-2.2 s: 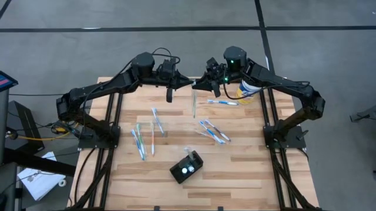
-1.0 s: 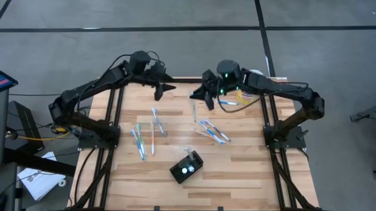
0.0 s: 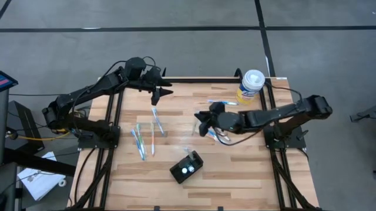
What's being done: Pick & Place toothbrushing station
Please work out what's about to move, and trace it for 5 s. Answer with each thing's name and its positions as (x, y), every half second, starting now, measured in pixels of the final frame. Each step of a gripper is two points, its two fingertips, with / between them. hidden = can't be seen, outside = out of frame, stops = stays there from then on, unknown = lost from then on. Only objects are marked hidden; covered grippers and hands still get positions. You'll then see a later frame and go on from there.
wrapped green toothbrush: (195, 123) (196, 128) (197, 133) (198, 138) (197, 140) (196, 142) (194, 146) (192, 149) stops
robot's left gripper: (172, 86)/(173, 92) (174, 87)/(176, 94) (176, 88)/(177, 94) (176, 88)/(177, 95) (176, 88)/(177, 95) (176, 88)/(177, 95) (179, 89)/(180, 95) stops
robot's right gripper: (195, 114)/(196, 113) (206, 123)/(207, 122) (200, 133)/(201, 132) (199, 131)/(200, 130) (196, 134)/(197, 133) (196, 131)/(197, 130) (191, 136)/(192, 134) (189, 140)/(190, 139) (191, 141)/(192, 139) (190, 139)/(192, 134) (188, 141)/(191, 134)

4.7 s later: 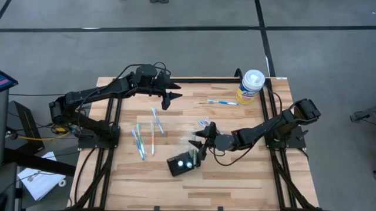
robot's left gripper: (181, 88)/(182, 95) (181, 89)/(182, 96) (181, 89)/(182, 96) (181, 89)/(182, 96) (180, 87)/(182, 94) (159, 94)/(164, 98) (158, 111)/(164, 111) (160, 111)/(167, 111) (163, 110)/(169, 110) stops
robot's right gripper: (188, 140)/(192, 134) (188, 137)/(191, 132) (188, 135)/(189, 134) (192, 126)/(194, 122) (202, 100)/(205, 97) (203, 77)/(206, 75) (207, 74)/(209, 71) (209, 90)/(211, 87) (210, 97)/(212, 95) (214, 100)/(215, 97) (212, 106)/(214, 103)

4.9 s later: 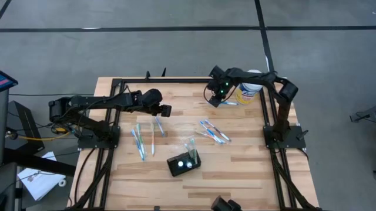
wrapped blue and white toothbrush: (222, 102) (222, 102) (219, 101) (215, 100) (212, 100) (204, 104) (198, 112) (190, 128) (194, 136) (207, 139) (201, 140)
robot's left gripper: (164, 111)/(170, 112) (165, 112)/(171, 113) (165, 112)/(171, 113) (164, 115)/(169, 117) (167, 112)/(172, 114) (170, 101)/(175, 103) (168, 99)/(172, 102) (166, 100)/(168, 104) (167, 109)/(169, 114) stops
robot's right gripper: (212, 104)/(214, 102) (209, 107)/(211, 105) (209, 101)/(212, 97) (214, 105)/(217, 101) (206, 94)/(206, 94) (196, 80)/(196, 80) (197, 105)/(197, 105) (187, 123)/(187, 123) (198, 128)/(198, 128) (208, 132)/(208, 132) (201, 134)/(201, 134)

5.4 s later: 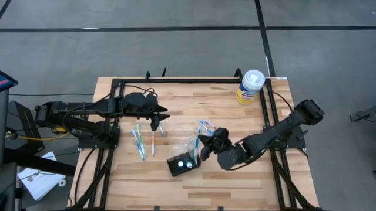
wrapped blue and white toothbrush: (197, 144) (195, 147) (193, 148) (194, 152) (196, 145) (194, 146) (193, 148) (192, 151) (191, 154) (190, 153) (188, 152)
robot's right gripper: (199, 135)/(199, 135) (194, 141)/(194, 141) (194, 142)/(194, 142) (195, 145)/(195, 145) (197, 138)/(197, 138) (197, 135)/(197, 135) (189, 140)/(189, 140) (189, 145)/(189, 145) (189, 151)/(189, 151) stops

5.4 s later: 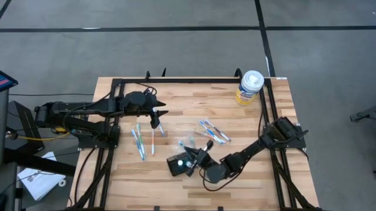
robot's left gripper: (166, 105)/(168, 111) (166, 105)/(168, 111) (166, 101)/(168, 109) (166, 101)/(168, 109) (165, 101)/(168, 108) (162, 117)/(164, 123) (171, 129)/(173, 134) (174, 135)/(177, 140) (172, 139)/(175, 144) (175, 140)/(178, 145) (175, 137)/(178, 142)
robot's right gripper: (184, 146)/(184, 146) (187, 148)/(187, 148) (182, 152)/(184, 149) (181, 153)/(185, 145) (185, 146)/(189, 139) (195, 121)/(200, 114) (207, 105)/(212, 97) (216, 99)/(220, 90) (215, 103)/(218, 95) stops

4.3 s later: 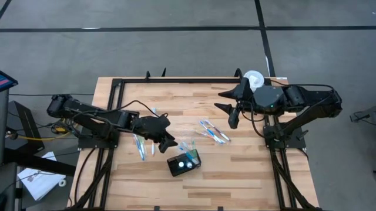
wrapped blue and white toothbrush: (187, 154) (187, 154) (187, 154) (187, 154) (187, 154) (188, 152) (189, 150) (191, 151) (194, 153) (196, 155) (197, 158)
robot's left gripper: (175, 139)/(178, 144) (175, 135)/(178, 140) (176, 142)/(179, 147) (177, 146)/(178, 147) (178, 145)/(178, 145) (179, 139)/(179, 139) (180, 139)/(180, 139) (188, 143)/(188, 143) (195, 147)/(195, 147) (197, 149)/(197, 149) (201, 153)/(201, 154)
robot's right gripper: (215, 103)/(218, 95) (215, 105)/(218, 96) (215, 106)/(219, 97) (215, 105)/(218, 97) (215, 107)/(218, 99) (215, 107)/(218, 99) (215, 107)/(218, 99) (214, 106)/(217, 98) (214, 108)/(217, 100) (214, 109)/(216, 101) (214, 111)/(216, 103)

